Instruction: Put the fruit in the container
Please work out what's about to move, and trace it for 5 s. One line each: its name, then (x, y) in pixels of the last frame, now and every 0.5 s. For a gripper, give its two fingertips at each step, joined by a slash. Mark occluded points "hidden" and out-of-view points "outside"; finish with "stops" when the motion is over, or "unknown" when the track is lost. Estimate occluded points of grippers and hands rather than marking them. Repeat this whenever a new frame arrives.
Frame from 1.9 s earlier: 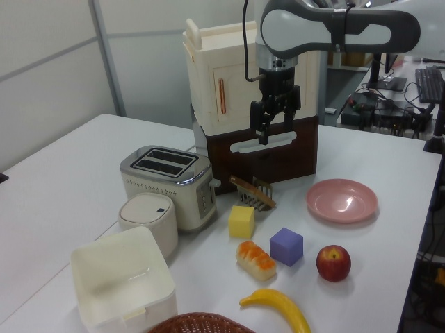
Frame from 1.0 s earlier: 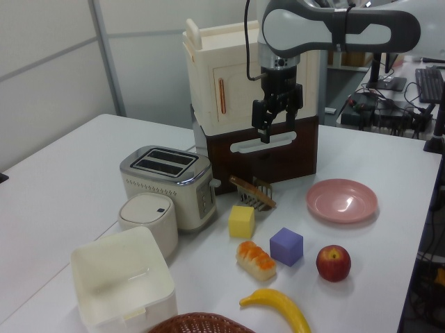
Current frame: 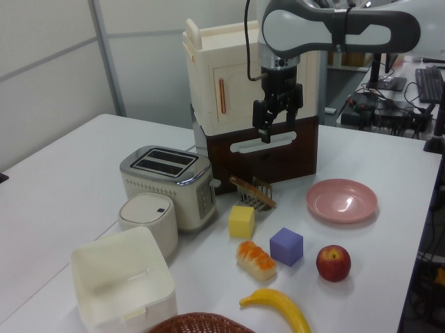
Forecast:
gripper: (290, 128)/(267, 142) (289, 129)/(267, 144) (288, 130)/(269, 145) (292, 134)/(273, 149) (305, 149)/(285, 165) (320, 173)/(298, 190) (325, 189)/(305, 208) (327, 203)/(310, 224) (331, 204)/(314, 227) (328, 206)/(309, 228) (338, 219)/(322, 243)

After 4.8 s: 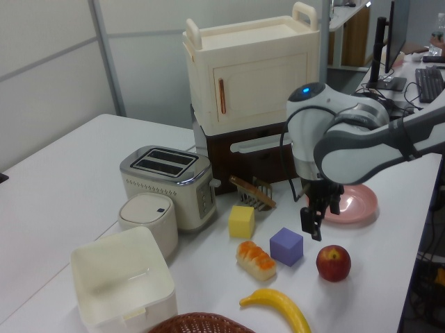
red apple: (333, 263) (333, 263) (333, 263) (333, 263) (333, 263) (333, 263) (317, 244) (266, 213) (214, 207) (172, 218) (152, 234)
gripper: (335, 214)/(317, 238) (339, 227)/(322, 252) (337, 235)/(322, 259) (338, 240)/(324, 266) (344, 246)/(330, 272) (342, 251)/(330, 274) (334, 243)/(320, 265) (283, 198)/(262, 216) (221, 192)/(196, 209) (187, 209)/(160, 227) (163, 226)/(136, 246)

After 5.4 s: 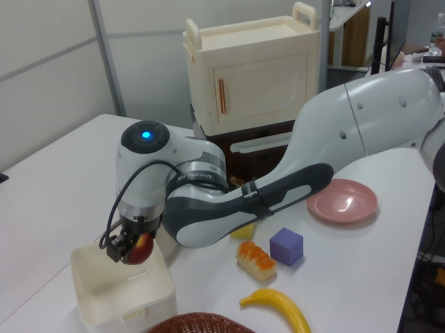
red apple: (136, 247) (134, 261) (137, 268) (140, 274) (141, 280) (110, 286) (113, 285) stops
gripper: (150, 236)/(123, 259) (147, 249)/(122, 273) (150, 256)/(126, 282) (152, 262)/(129, 287) (153, 259)/(128, 288) (153, 257)/(127, 287) (173, 223)/(145, 253) (218, 150)/(189, 175) (273, 140)/(247, 165) (303, 120)/(278, 140) (290, 126)/(266, 143)

